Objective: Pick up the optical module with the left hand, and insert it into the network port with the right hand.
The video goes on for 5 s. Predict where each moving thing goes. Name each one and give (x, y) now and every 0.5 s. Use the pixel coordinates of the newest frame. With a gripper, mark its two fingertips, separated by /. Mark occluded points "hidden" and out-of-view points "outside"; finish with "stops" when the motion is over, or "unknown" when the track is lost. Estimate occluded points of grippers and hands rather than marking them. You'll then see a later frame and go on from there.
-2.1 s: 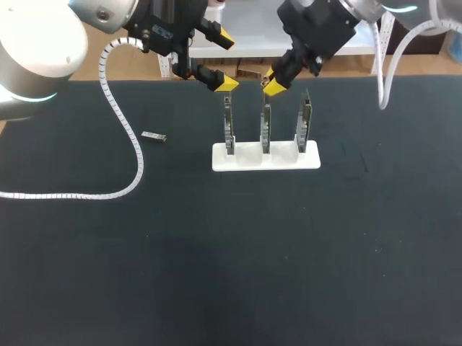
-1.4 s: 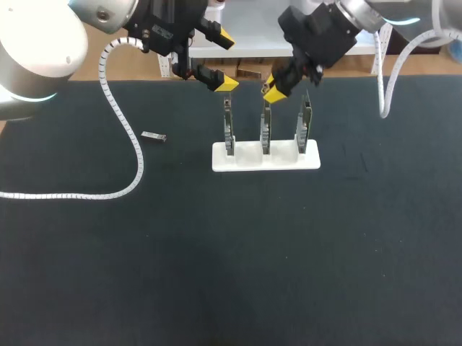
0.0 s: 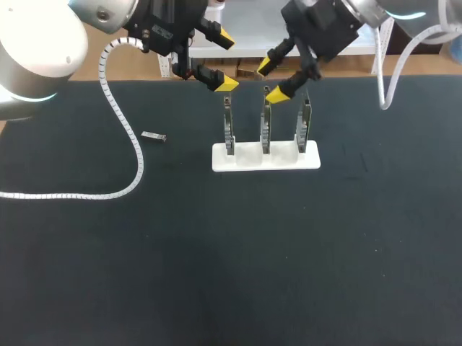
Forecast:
robot's right gripper: (269, 97)/(261, 74) (268, 89)/(262, 69) (264, 80)/(264, 79) (264, 84)/(264, 84) (264, 90)/(263, 90) (264, 94)/(264, 94) (263, 91)/(263, 91) (270, 75)/(270, 74) (306, 86)/(302, 73) (350, 102)/(335, 72) (347, 86)/(330, 57)

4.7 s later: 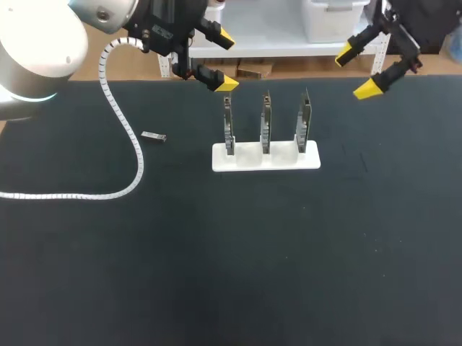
robot's left gripper: (231, 46)/(234, 84) (231, 46)/(234, 84) (231, 46)/(234, 84) (231, 46)/(234, 84) (231, 46)/(234, 84) (231, 46)/(234, 84) (198, 47)/(200, 85) (171, 57)/(173, 92) (163, 61)/(166, 95) (160, 65)/(162, 100) (140, 82)/(136, 117)
robot's right gripper: (355, 93)/(338, 63) (341, 83)/(326, 54) (335, 88)/(324, 58) (339, 94)/(330, 63) stops

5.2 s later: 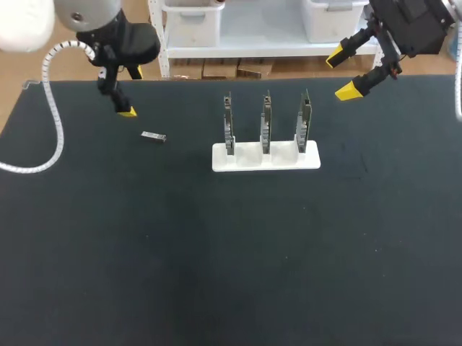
robot's left gripper: (137, 80)/(130, 114) (145, 88)/(135, 118) (142, 103)/(133, 130) (142, 103)/(132, 129) (147, 107)/(136, 132) (151, 110)/(139, 135) (149, 119)/(137, 143) stops

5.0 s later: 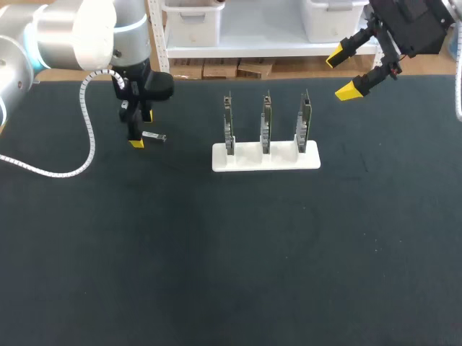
silver optical module: (154, 137) (158, 127) (162, 117) (164, 103) (158, 79) (149, 75) (149, 76) (156, 68) (173, 70) (197, 79) (221, 88)
robot's left gripper: (148, 122)/(140, 145) (147, 130)/(142, 141) (149, 133)/(147, 136) (153, 105)/(152, 108) (148, 85)/(147, 88) (139, 82)/(138, 86) (139, 82)/(138, 87) (139, 83)/(138, 87) (149, 72)/(149, 76) (181, 94)/(182, 99) (214, 103)/(214, 109)

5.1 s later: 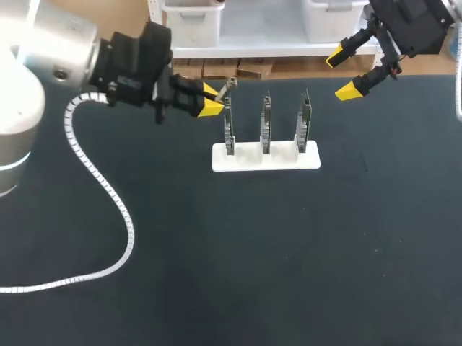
silver optical module: (226, 89) (258, 76) (272, 73) (274, 73) (286, 70) (307, 66) (318, 68) (324, 73) stops
robot's left gripper: (219, 101)/(220, 107) (252, 84)/(253, 90) (268, 87)/(268, 91) (269, 86)/(268, 90) (273, 79)/(273, 84) (299, 77)/(300, 82) (321, 81)/(322, 86) (319, 85)/(320, 90) (325, 83)/(326, 88) (322, 84)/(324, 89) (318, 88)/(319, 92)

